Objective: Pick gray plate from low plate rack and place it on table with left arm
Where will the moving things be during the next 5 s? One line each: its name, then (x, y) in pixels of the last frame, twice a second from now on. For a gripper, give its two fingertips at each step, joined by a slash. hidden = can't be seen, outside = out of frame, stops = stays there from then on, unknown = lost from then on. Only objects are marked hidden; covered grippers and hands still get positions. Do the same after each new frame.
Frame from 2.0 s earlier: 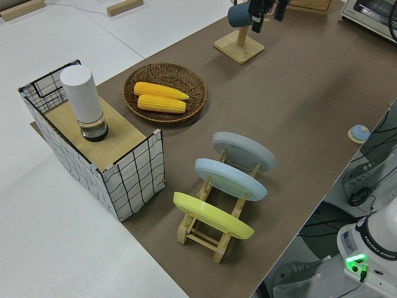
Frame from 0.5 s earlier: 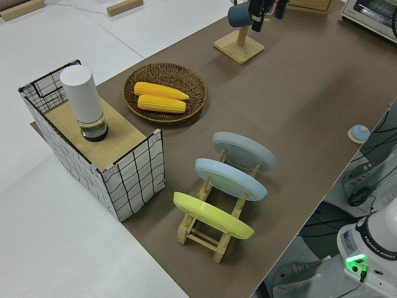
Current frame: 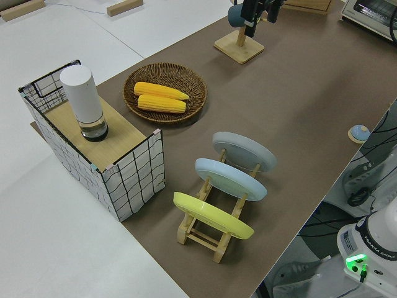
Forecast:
gray plate: (244, 152) (244, 152) (244, 152) (244, 152) (244, 152) (244, 152) (245, 151) (245, 151) (246, 150) (249, 147) (254, 141)
black robot gripper: (249, 36)/(271, 22) (241, 51)/(265, 36) (238, 66)/(262, 52) (235, 85)/(259, 70) (230, 107)/(254, 91) (226, 128)/(249, 112) (227, 139)/(245, 125) (230, 144)/(241, 134) (233, 150)/(238, 144) (237, 144)/(242, 139) (243, 136)/(248, 131)

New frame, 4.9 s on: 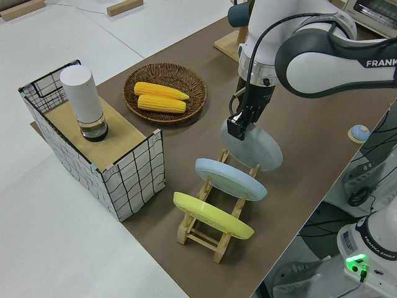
gray plate: (252, 145) (267, 121) (282, 98) (285, 98) (286, 103) (286, 112) (286, 121) (285, 126) (285, 128) (284, 133) (284, 133)
black robot gripper: (241, 139)/(246, 134) (256, 115)/(260, 110) (270, 91)/(274, 86) (273, 95)/(277, 90) (274, 103)/(278, 98) (272, 113)/(276, 108) (269, 124)/(273, 119) (267, 131)/(272, 124) (263, 134)/(274, 123) (255, 135)/(277, 119) (252, 101)/(275, 84)

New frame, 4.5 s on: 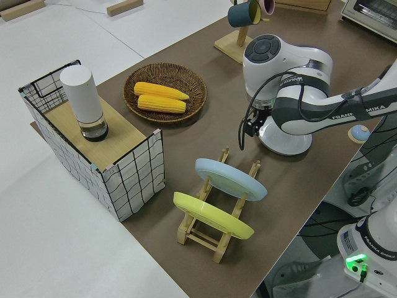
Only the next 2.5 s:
black robot gripper: (254, 135)/(277, 119) (252, 99)/(275, 81) (249, 62)/(273, 43) (250, 50)/(274, 34) (252, 42)/(277, 29) (253, 38)/(278, 26)

